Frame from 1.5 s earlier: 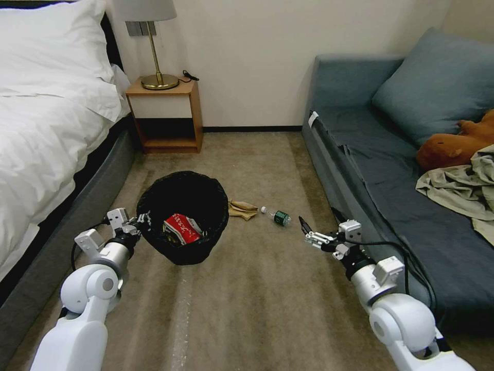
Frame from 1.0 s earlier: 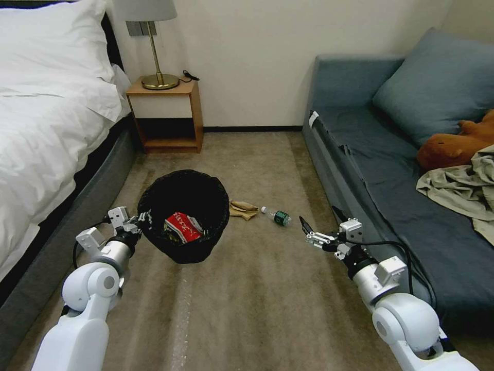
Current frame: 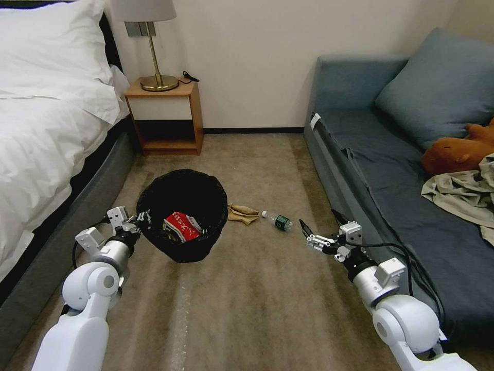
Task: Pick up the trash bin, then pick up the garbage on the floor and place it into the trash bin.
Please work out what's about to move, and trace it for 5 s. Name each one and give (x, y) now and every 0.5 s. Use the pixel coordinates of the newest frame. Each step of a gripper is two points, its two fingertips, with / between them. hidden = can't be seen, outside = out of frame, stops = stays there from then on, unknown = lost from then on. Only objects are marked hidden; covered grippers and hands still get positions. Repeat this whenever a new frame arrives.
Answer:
trash bin with black liner: (182, 215) (182, 214) (181, 214) (181, 214) (179, 213) (171, 214) (167, 213) (167, 214) (165, 216) stops
plastic bottle with green label: (279, 221) (280, 234) (282, 246) (283, 256) stops
crumpled brown paper bag: (242, 214) (241, 226) (240, 238) (240, 247) stops
robot's left gripper: (150, 207)/(151, 207) (149, 207)/(150, 206) (148, 205)/(149, 205) (148, 206)/(149, 206) (147, 206)/(148, 206) (136, 206)/(137, 205) (134, 205)/(135, 204) (135, 206)/(136, 206) (130, 209)/(131, 209) stops
robot's right gripper: (334, 212)/(302, 222) (331, 215)/(300, 225) (330, 216)/(299, 227) (325, 219)/(295, 230) (323, 217)/(294, 230) (302, 204)/(281, 222) (283, 217)/(268, 232) (292, 233)/(280, 245) (281, 254)/(270, 268) (292, 246)/(280, 260) (301, 249)/(288, 263)

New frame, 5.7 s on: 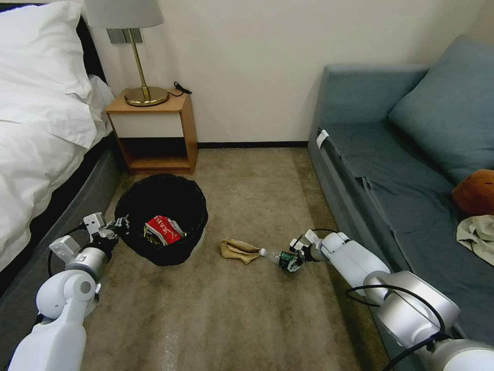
trash bin with black liner: (161, 220) (163, 220) (164, 221) (171, 225) (185, 229) (193, 231) (193, 228) (187, 225) (185, 225) (171, 220) (148, 218)
plastic bottle with green label: (281, 258) (282, 257) (282, 256) (277, 224) (262, 160) (206, 152) (147, 191) (151, 205) (164, 201) hidden hidden
robot's left gripper: (129, 212)/(130, 211) (128, 213)/(129, 213) (132, 213)/(133, 213) (136, 215)/(137, 214) (155, 219)/(156, 218) (164, 220)/(165, 220) (164, 217)/(164, 217) (156, 213)/(157, 213) (155, 217)/(156, 217) (141, 212)/(142, 212) (113, 212)/(114, 211)
robot's right gripper: (296, 252)/(284, 268) (292, 256)/(281, 271) (289, 259)/(285, 265) (308, 231)/(305, 235) (288, 155)/(284, 159) (204, 158)/(199, 164) (148, 204)/(144, 210) (160, 214)/(156, 220) (179, 203)/(171, 218) (174, 190)/(158, 216) (210, 146)/(191, 165)

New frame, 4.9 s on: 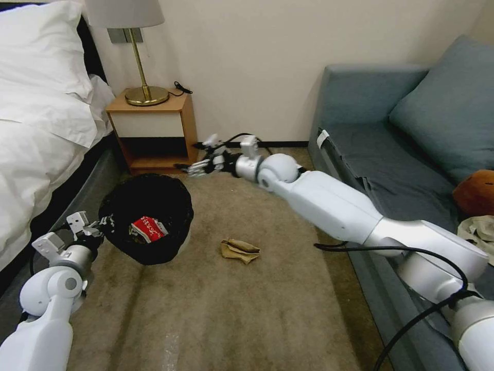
crumpled brown paper bag: (240, 250) (240, 250) (240, 250) (240, 250) (240, 250) (240, 250) (240, 250) (240, 250) (239, 251) (240, 254) (249, 243)
robot's right gripper: (182, 153)/(163, 175) (259, 174)/(243, 190) (254, 206)/(241, 223) (258, 234)/(247, 252) (256, 241)/(246, 259) (257, 242)/(246, 260) (259, 246)/(247, 264) (258, 248)/(248, 262) (252, 252)/(248, 258) (250, 259)/(250, 259) (260, 250)/(260, 250)

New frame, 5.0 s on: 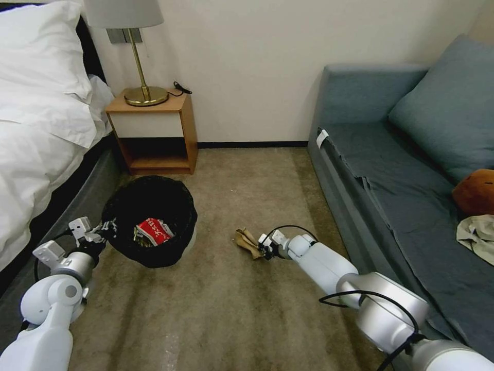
trash bin with black liner: (151, 221) (155, 224) (160, 229) (174, 231) (186, 230) (190, 230) (190, 232) (186, 231) (176, 241) (173, 253) (173, 254)
crumpled brown paper bag: (249, 243) (257, 217) (274, 167) (246, 127) (184, 161) (161, 204) (174, 219) (193, 243) (188, 247) (186, 256) (188, 255)
robot's left gripper: (116, 216)/(117, 215) (122, 218)/(123, 218) (127, 221)/(128, 221) (143, 223)/(144, 222) (155, 222)/(155, 222) (159, 223)/(160, 222) (159, 225)/(159, 224) (154, 225)/(155, 225) (144, 238)/(145, 238) (142, 249)/(143, 248) (140, 252)/(149, 246)
robot's right gripper: (260, 250)/(260, 250) (267, 224)/(267, 224) (285, 182)/(285, 182) (262, 136)/(262, 136) (196, 178)/(196, 178) (181, 218)/(181, 218) (189, 218)/(185, 225) (195, 203)/(182, 226) (215, 178)/(196, 206) (232, 197)/(213, 225) (251, 197)/(232, 225)

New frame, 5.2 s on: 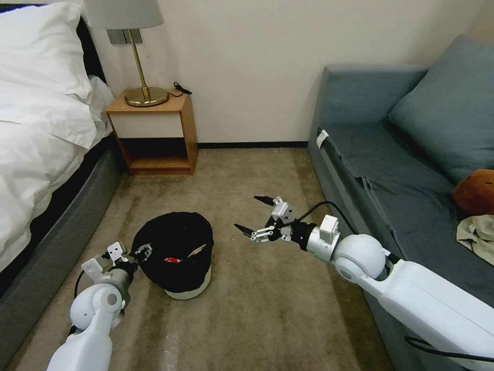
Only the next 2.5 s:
robot's left gripper: (137, 251)/(152, 241) (129, 225)/(158, 220) (126, 225)/(162, 224) (112, 260)/(149, 258) (110, 243)/(147, 239) (113, 229)/(151, 225)
robot's right gripper: (258, 198)/(239, 226) (301, 182)/(274, 202) (351, 189)/(317, 203) (368, 215)/(330, 224) stops

